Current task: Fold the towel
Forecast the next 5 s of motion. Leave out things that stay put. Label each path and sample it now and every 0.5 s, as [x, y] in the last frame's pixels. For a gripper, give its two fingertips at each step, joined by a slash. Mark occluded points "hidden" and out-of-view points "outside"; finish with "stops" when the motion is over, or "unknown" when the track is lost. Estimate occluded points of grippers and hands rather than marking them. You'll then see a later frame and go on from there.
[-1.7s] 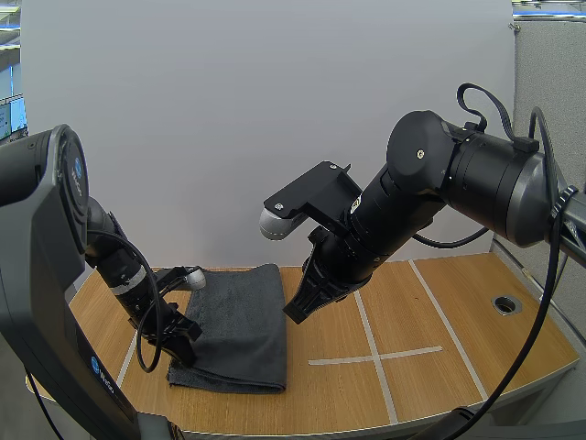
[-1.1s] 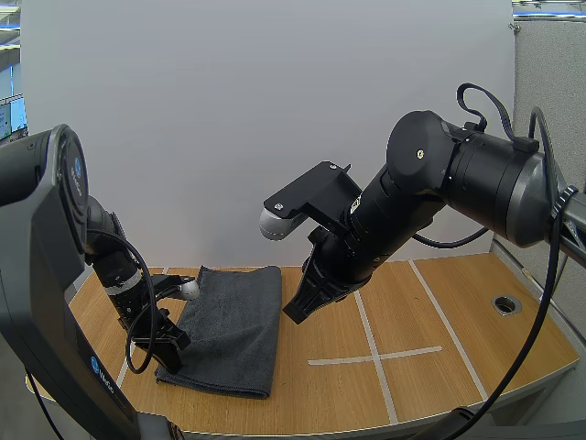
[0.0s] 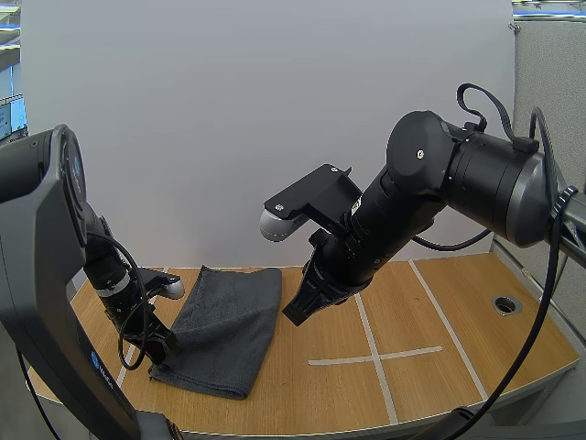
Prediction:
left gripper: [157, 364]/[173, 353] [166, 323]/[175, 315] [178, 290]/[181, 286] [200, 294]/[203, 289] [205, 298]/[208, 293] [207, 301]/[201, 297] [210, 306]/[187, 302] [210, 303]/[188, 302] [211, 300]/[189, 302] [212, 300]/[190, 302] [207, 301]/[199, 302]
right gripper: [298, 325]/[294, 321] [285, 327]/[280, 322] [271, 333]/[266, 327] [255, 348]/[251, 341] [243, 358]/[238, 352] [248, 384]/[244, 379] [255, 394]/[251, 390] [251, 388]/[246, 383] [246, 382]/[242, 377] stops

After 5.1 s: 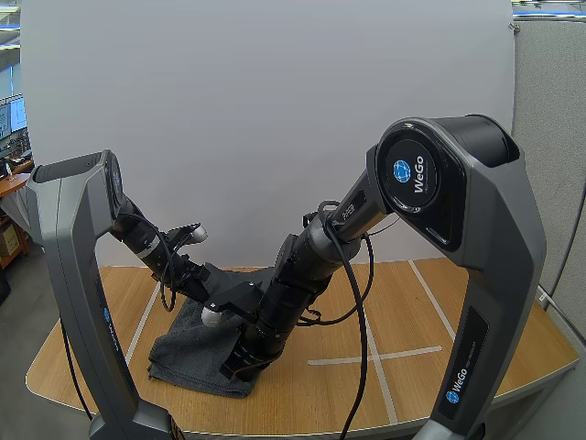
dark gray towel: [219, 333] [218, 331] [217, 331] [217, 331] [217, 331] [217, 331] [217, 331] [227, 327] [237, 324] [263, 324] [282, 330]
left gripper: [206, 302]/[201, 302] [197, 285]/[194, 284] [191, 292]/[189, 291] [206, 281]/[186, 278] [204, 257]/[185, 253] [204, 305]/[195, 300] [213, 358]/[211, 354] [203, 361]/[201, 357] [193, 363]/[191, 359] [183, 347]/[184, 344] [189, 324]/[190, 320]
right gripper: [246, 381]/[242, 377] [246, 381]/[242, 377] [246, 381]/[242, 377] [246, 381]/[242, 377] [245, 349]/[241, 345] [268, 293]/[264, 289] [259, 277]/[256, 272] [272, 283]/[269, 279] [286, 289]/[282, 285] [328, 304]/[324, 300] [355, 324]/[352, 320]

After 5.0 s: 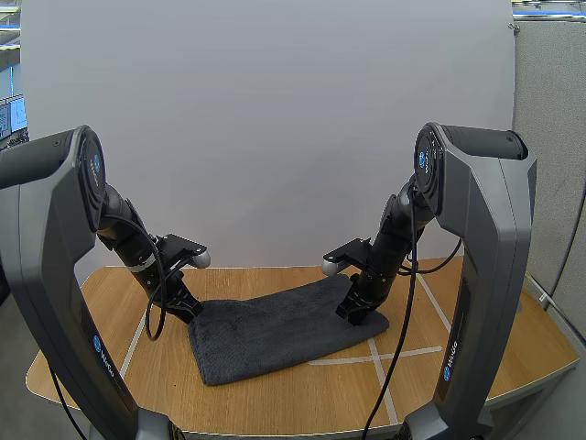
dark gray towel: [282, 330] [282, 330] [283, 326] [284, 323] [282, 321] stops
left gripper: [189, 324]/[190, 320] [206, 341]/[206, 336] [208, 329]/[209, 325] [210, 317]/[211, 313] [209, 304]/[210, 301] [209, 292]/[210, 288] [209, 300]/[210, 295] [211, 315]/[212, 310] [212, 320]/[213, 316] [207, 317]/[208, 313] [179, 303]/[180, 299]
right gripper: [355, 324]/[352, 320] [354, 325]/[351, 321] [353, 328]/[349, 324] [351, 329]/[347, 324] [348, 319]/[345, 314] [345, 309]/[342, 305] [342, 298]/[338, 293] [340, 307]/[336, 302] [342, 317]/[339, 313] [348, 313]/[345, 309] [363, 294]/[361, 289]

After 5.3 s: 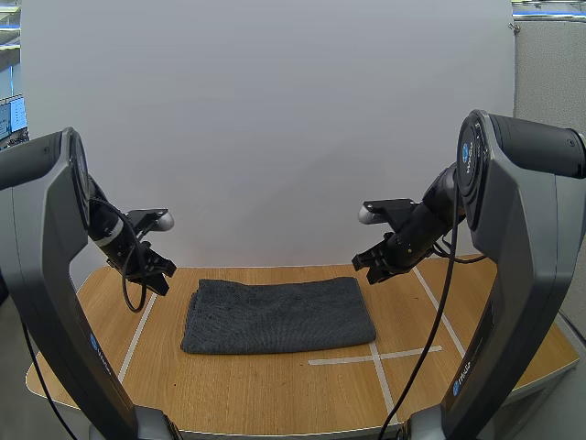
dark gray towel: [278, 317] [278, 317] [278, 317] [278, 317] [274, 317] [301, 309] [316, 304] [292, 305] [266, 309] [257, 310] [256, 309]
left gripper: [164, 295]/[166, 291] [174, 294]/[176, 289] [178, 293]/[179, 289] stops
right gripper: [371, 284]/[369, 279] [352, 298]/[380, 298] [345, 306]/[372, 307] [342, 309]/[366, 309] [345, 309]/[350, 308] [361, 278]/[363, 275] [365, 272]/[367, 269] [301, 268]/[304, 265] [256, 283]/[259, 282] [237, 289]/[243, 287] [231, 273]/[247, 269]

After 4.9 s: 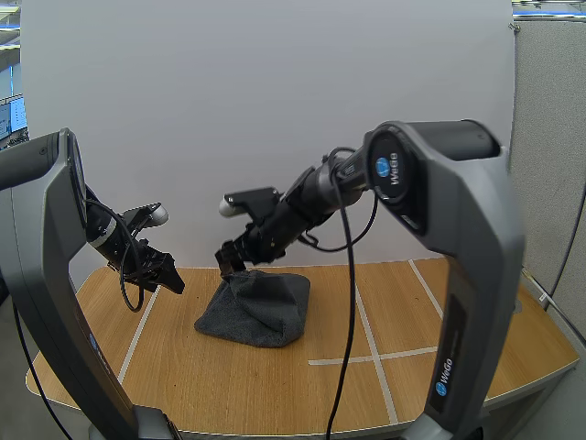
left gripper: [180, 294]/[182, 290] [180, 294]/[182, 290] [206, 279]/[208, 275] [231, 264]/[233, 259] [259, 268]/[261, 263] [271, 275]/[274, 271] [277, 269]/[280, 265] [282, 265]/[285, 260] [276, 279]/[280, 274] [271, 292]/[274, 289] [259, 301]/[262, 297]
right gripper: [224, 276]/[241, 273] [274, 253]/[287, 246] [289, 267]/[297, 262] [305, 281]/[307, 278] [305, 285]/[306, 282] [323, 288]/[323, 284] [338, 290]/[336, 286] [342, 293]/[341, 288] stops

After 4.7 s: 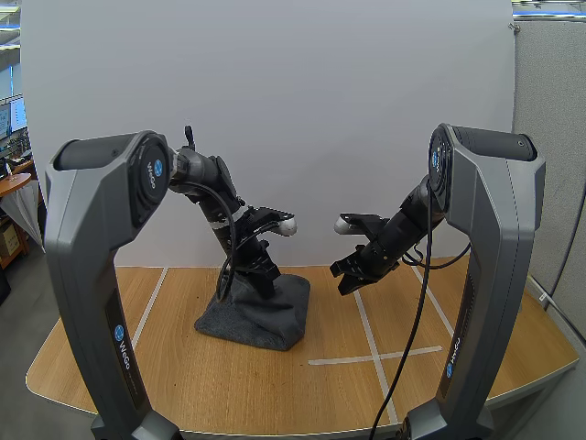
left gripper: [268, 298]/[272, 294] [252, 303]/[256, 300] [236, 309]/[240, 305] [230, 304]/[234, 300] [210, 298]/[212, 293] [207, 295]/[184, 292] [212, 293]/[185, 293] [219, 292]/[195, 294] [228, 288]/[207, 291] [230, 288]/[218, 291] [231, 289]/[226, 291]
right gripper: [342, 295]/[341, 291] [340, 295]/[338, 291] [337, 295]/[335, 291] [335, 297]/[333, 292] [325, 298]/[323, 294] [316, 291]/[314, 287] [313, 278]/[311, 274] [311, 267]/[309, 262] stops

